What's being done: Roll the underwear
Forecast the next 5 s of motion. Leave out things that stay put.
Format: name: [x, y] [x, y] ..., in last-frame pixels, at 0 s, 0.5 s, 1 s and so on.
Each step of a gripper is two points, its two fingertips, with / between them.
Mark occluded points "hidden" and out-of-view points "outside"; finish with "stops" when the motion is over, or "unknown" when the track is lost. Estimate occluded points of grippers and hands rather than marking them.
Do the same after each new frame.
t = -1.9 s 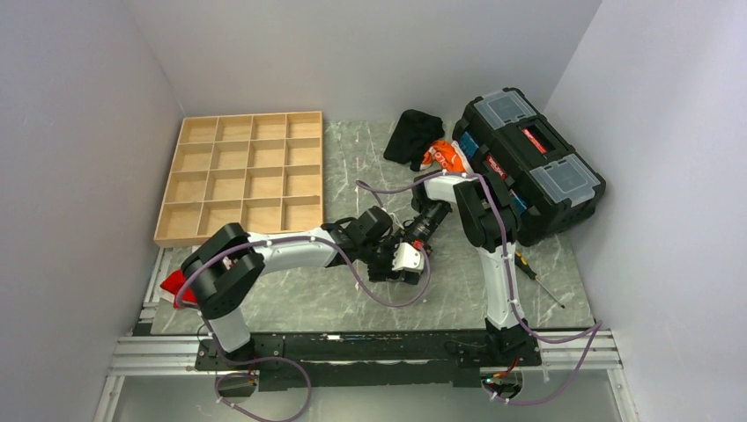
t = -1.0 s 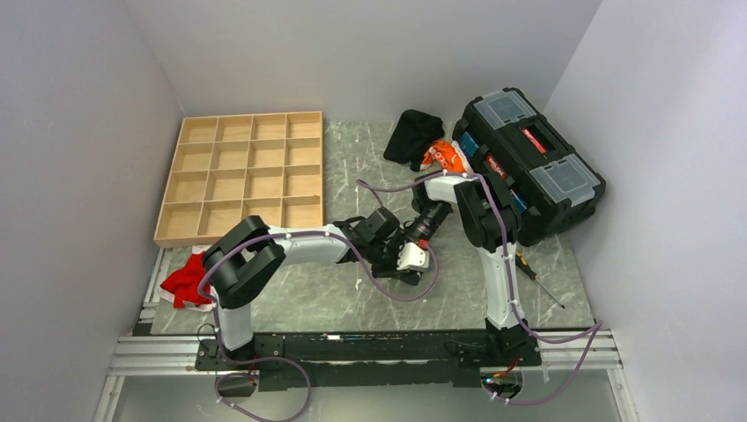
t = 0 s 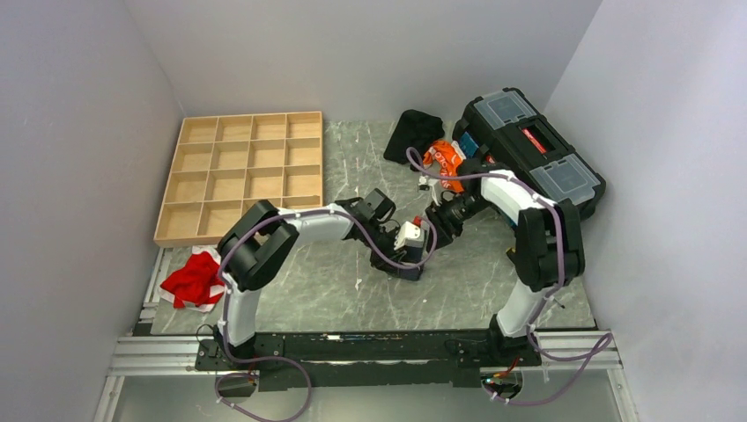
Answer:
robot's left gripper: [398, 270]/[398, 274] [400, 267]/[400, 268] [401, 266]/[402, 266] [401, 266]/[402, 266] [400, 267]/[402, 266] [392, 265]/[395, 264] [381, 261]/[385, 261] [361, 253]/[367, 259] [369, 243]/[373, 260] [400, 253]/[397, 283] [405, 259]/[403, 281]
robot's right gripper: [427, 251]/[430, 246] [428, 247]/[433, 239] [412, 274]/[416, 254] [409, 276]/[411, 256] [409, 270]/[409, 258] [406, 272]/[407, 262] [411, 274]/[412, 266] [411, 269]/[411, 265] [410, 275]/[410, 275] stops

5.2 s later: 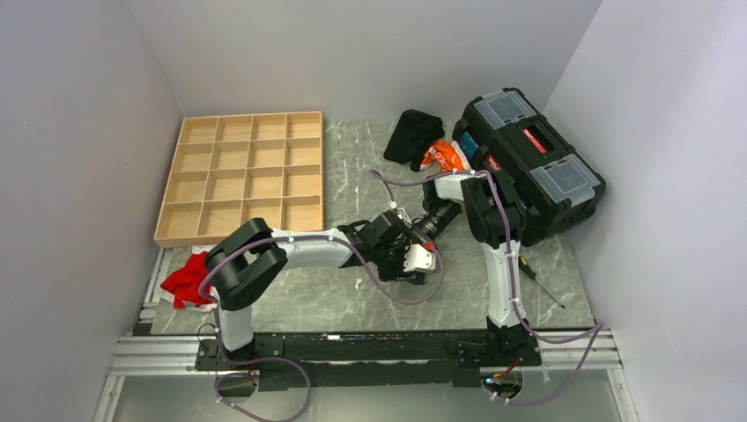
robot's left gripper: [406, 265]/[405, 279] [406, 269]/[405, 279] [406, 271]/[405, 279] [406, 268]/[405, 275] [407, 267]/[408, 270] [407, 268]/[409, 268] [407, 271]/[408, 271] [404, 270]/[406, 269] [388, 265]/[392, 263] [365, 256]/[370, 258] [353, 244]/[358, 251]
robot's right gripper: [410, 275]/[410, 275] [410, 275]/[411, 275] [421, 268]/[423, 264] [439, 247]/[442, 241] [441, 248]/[447, 238] [418, 270]/[423, 250] [414, 277]/[416, 260] [415, 271]/[415, 268] stops

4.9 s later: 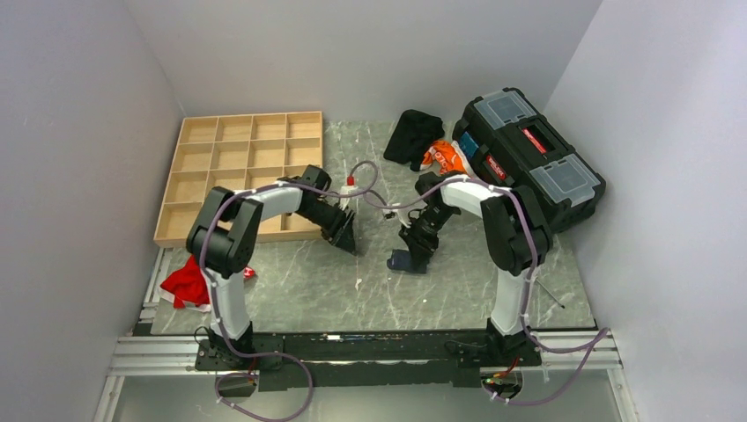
robot's left gripper: [353, 248]/[358, 253] [358, 236]/[363, 252] [396, 244]/[394, 274] [404, 247]/[401, 277] [404, 256]/[402, 274] [402, 261]/[402, 268] stops
robot's right gripper: [414, 268]/[415, 265] [412, 268]/[412, 267] [410, 271]/[411, 271] [410, 271]/[411, 271] [411, 271]/[412, 270] [412, 268]/[414, 267] [426, 254]/[429, 250] [432, 256]/[438, 246] [424, 262]/[433, 244] [437, 252]/[447, 234] [428, 257]/[437, 236]

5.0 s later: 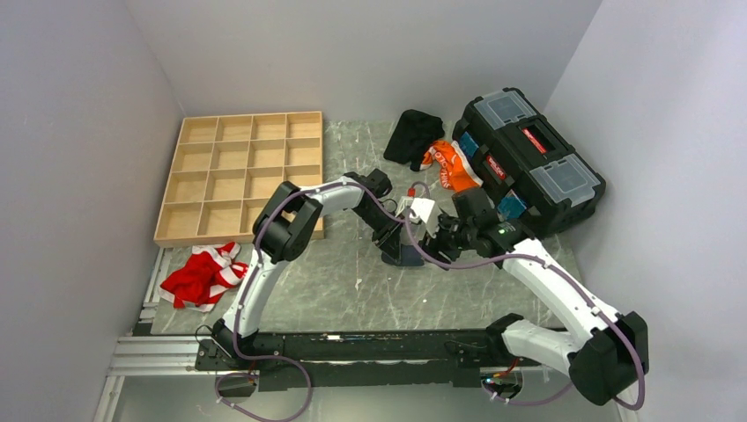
navy underwear: [403, 255] [403, 255] [402, 257] [400, 259] [400, 259] [400, 255] [409, 246] [418, 238] [419, 237] [424, 232] [435, 203]
wooden compartment tray: [244, 176] [244, 176] [244, 176] [244, 176] [244, 176] [244, 176] [244, 176] [244, 176] [251, 179] [272, 188] [294, 200]
red and white underwear: [205, 276] [205, 276] [205, 276] [205, 276] [205, 276] [205, 276] [205, 276] [205, 276] [206, 279] [208, 286] [215, 295]
robot's left gripper: [400, 261]/[400, 263] [399, 262]/[400, 264] [398, 263]/[399, 264] [396, 264]/[397, 265] [395, 264]/[396, 266] [386, 251]/[390, 258] [348, 206]/[356, 215] [308, 199]/[325, 208] [321, 223]/[336, 229] [355, 243]/[367, 254] [361, 260]/[374, 275]
robot's right gripper: [426, 258]/[435, 237] [415, 272]/[420, 247] [409, 273]/[412, 247] [407, 270]/[409, 251] [408, 264]/[408, 259] [410, 265]/[411, 258] [422, 257]/[424, 250] [426, 251]/[429, 244] [426, 250]/[429, 244] [434, 246]/[437, 240] [441, 216]/[445, 211]

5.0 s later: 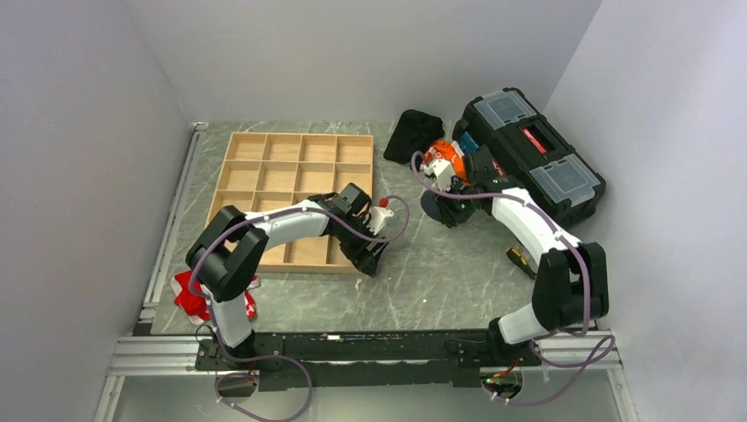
navy underwear: [437, 206] [405, 144] [384, 143] [375, 144] [367, 146] [369, 159] stops
wooden compartment tray: [294, 200] [294, 200] [296, 202] [300, 206] [306, 209] stops
robot's left gripper: [363, 260]/[375, 274] [334, 216]/[350, 233] [320, 215]/[337, 227] [332, 233]/[340, 241] [339, 241]/[349, 252] stops
robot's right gripper: [442, 220]/[447, 215] [413, 156]/[417, 152] [386, 158]/[390, 154] [380, 157]/[384, 152] [372, 158]/[375, 153] [377, 170]/[379, 165] [379, 172]/[381, 166] [379, 172]/[381, 166] [378, 173]/[381, 161] [375, 174]/[381, 159] [369, 167]/[378, 149]

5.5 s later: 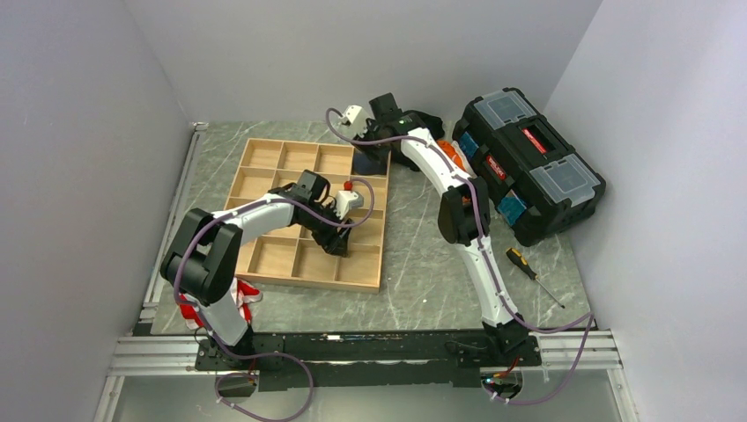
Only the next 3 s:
robot's left gripper: [339, 243]/[347, 254] [335, 241]/[345, 252] [330, 225]/[343, 239] [301, 194]/[323, 210] [238, 171]/[270, 180] [215, 181]/[251, 188] [211, 187]/[249, 194]
robot's right gripper: [371, 159]/[377, 148] [374, 166]/[381, 156] [370, 160]/[381, 146] [386, 141]/[407, 120] [444, 164]/[474, 148] [453, 204]/[485, 190] [453, 208]/[486, 195]

